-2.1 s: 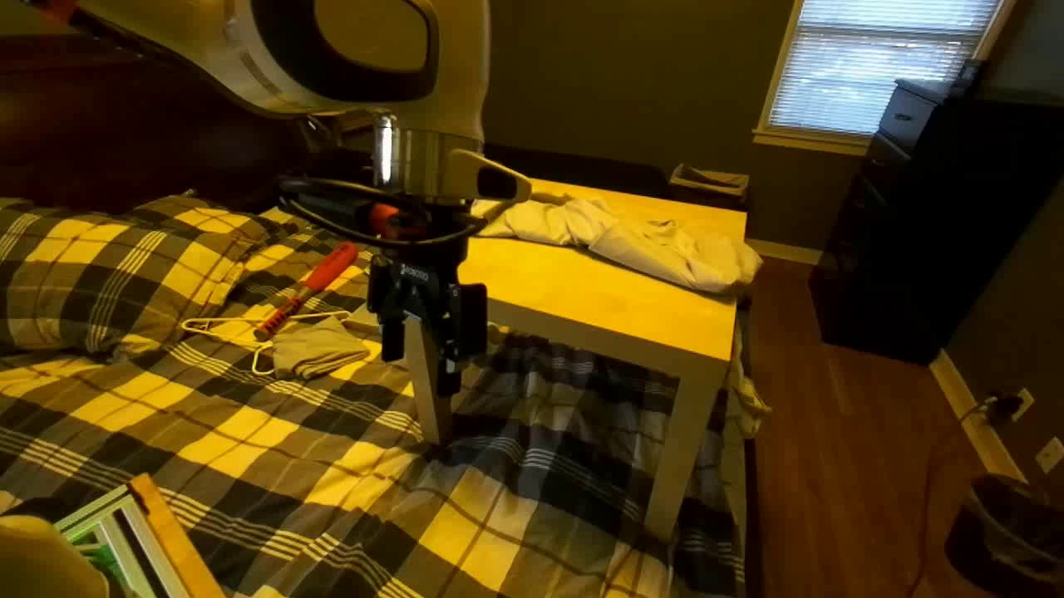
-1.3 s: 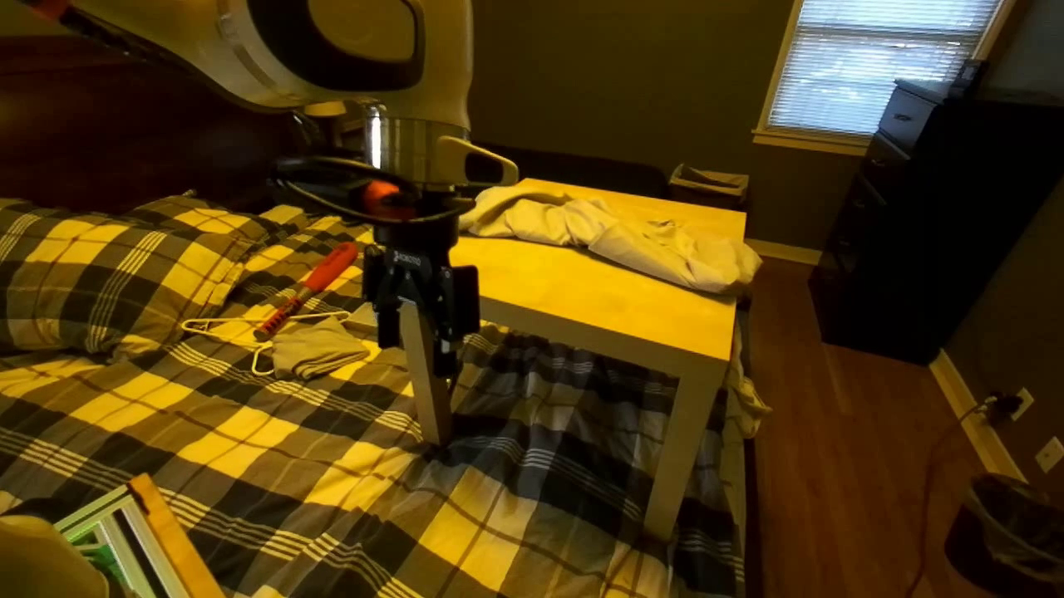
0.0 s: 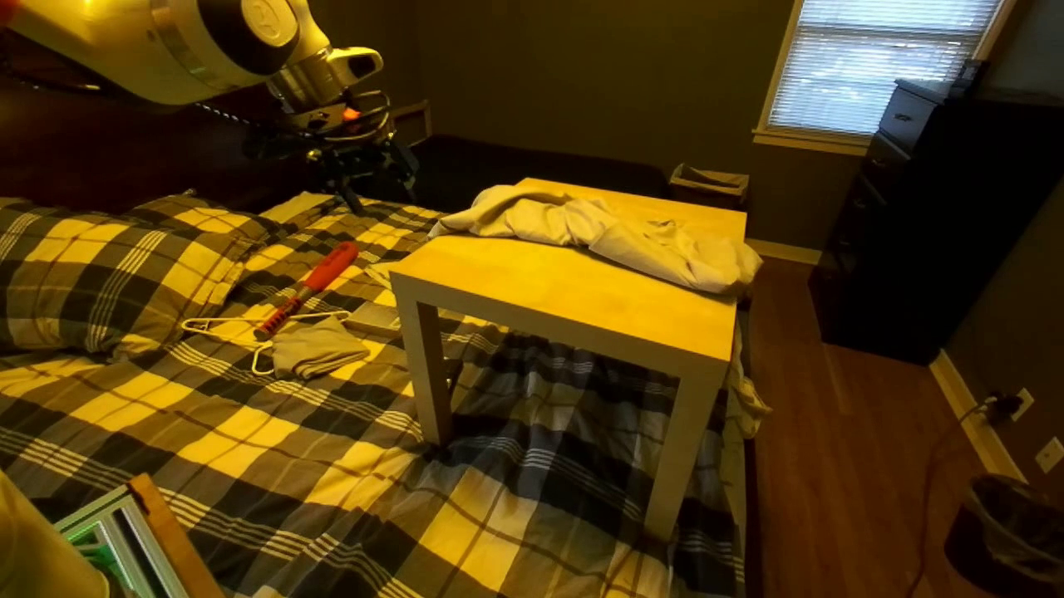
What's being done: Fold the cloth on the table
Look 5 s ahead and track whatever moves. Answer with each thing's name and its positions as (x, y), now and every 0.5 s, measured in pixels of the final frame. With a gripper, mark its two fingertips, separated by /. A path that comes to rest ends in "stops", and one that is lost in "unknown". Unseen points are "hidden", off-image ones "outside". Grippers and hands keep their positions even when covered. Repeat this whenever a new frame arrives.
light grey cloth: (602, 234) (602, 234) (602, 234) (602, 234) (602, 234) (602, 234) (602, 234) (602, 234) (601, 234) (582, 230) (542, 222)
gripper: (413, 200)/(363, 210) (414, 199)/(364, 210) (385, 191)/(337, 209) (400, 181)/(364, 210) (425, 197)/(398, 231) (430, 212)/(409, 247) (443, 216)/(428, 253) (451, 231)/(443, 256) (453, 231)/(452, 234) (435, 221)/(434, 222) (399, 156)/(398, 156)

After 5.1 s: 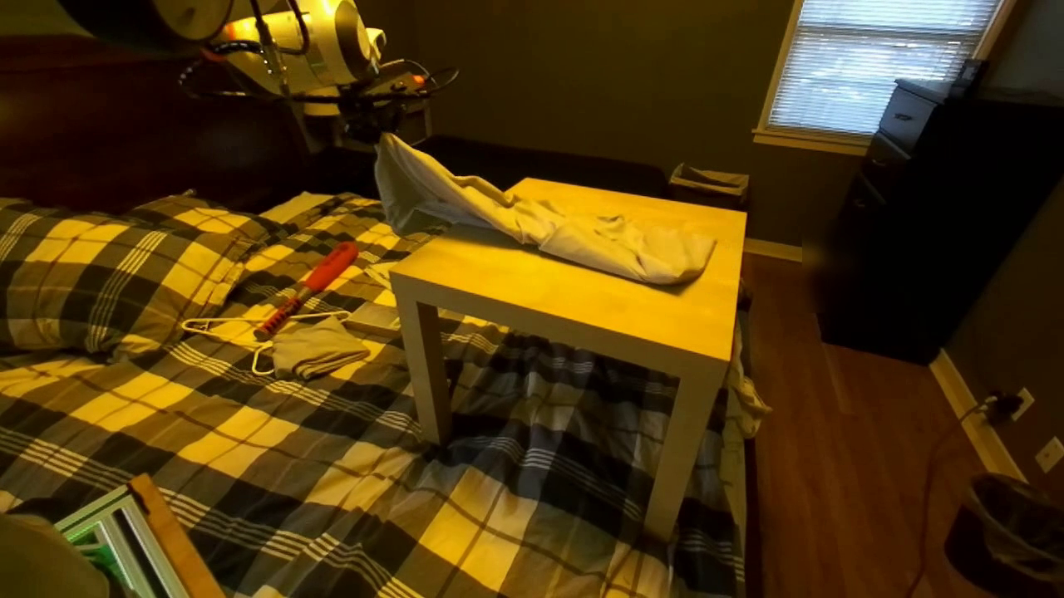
light grey cloth: (537, 221) (526, 213) (542, 201) (545, 201) (571, 191) (578, 216) (580, 230) (582, 240) (583, 246) stops
gripper: (393, 149)/(392, 150) (415, 117)/(414, 117) (492, 69)/(491, 69) (494, 69)/(493, 69) (574, 68)/(573, 68) (591, 143)/(590, 143) (573, 179)/(571, 178) (603, 213)/(602, 213) (625, 278)/(624, 278) (659, 239)/(632, 237) (628, 186)/(578, 186)

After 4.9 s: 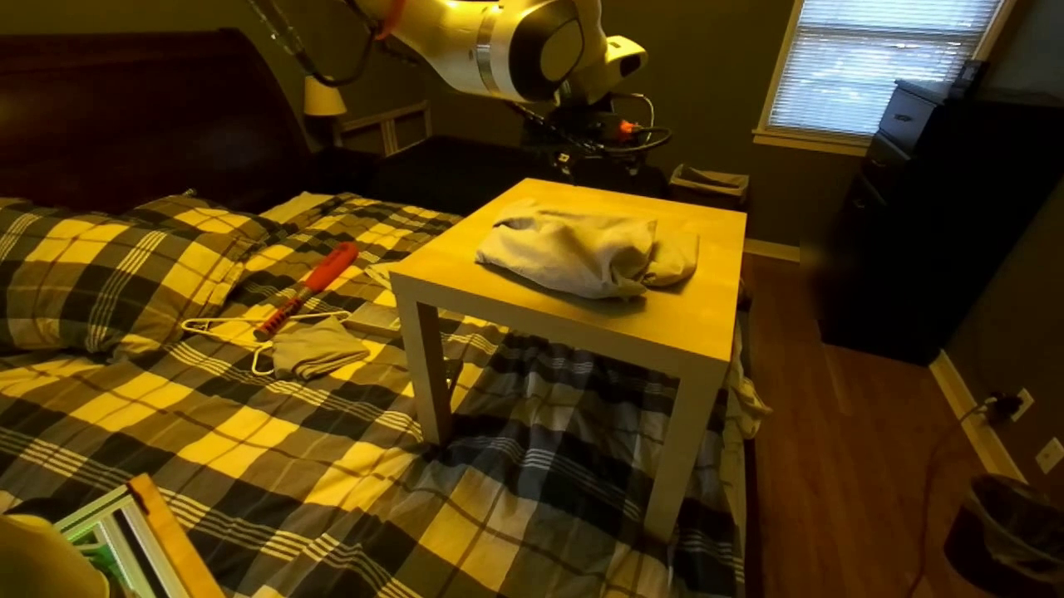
light grey cloth: (585, 251) (585, 251) (585, 251) (585, 251) (585, 251) (588, 248) (605, 233) (611, 238) stops
gripper: (630, 184)/(581, 184) (647, 211)/(598, 208) (650, 226)/(606, 222) (661, 234)/(614, 229) (639, 241)/(618, 238) (633, 223)/(632, 223) (649, 175)/(647, 175) (656, 201)/(654, 202) (657, 226)/(655, 226) (658, 229)/(652, 230) (680, 175)/(647, 185)

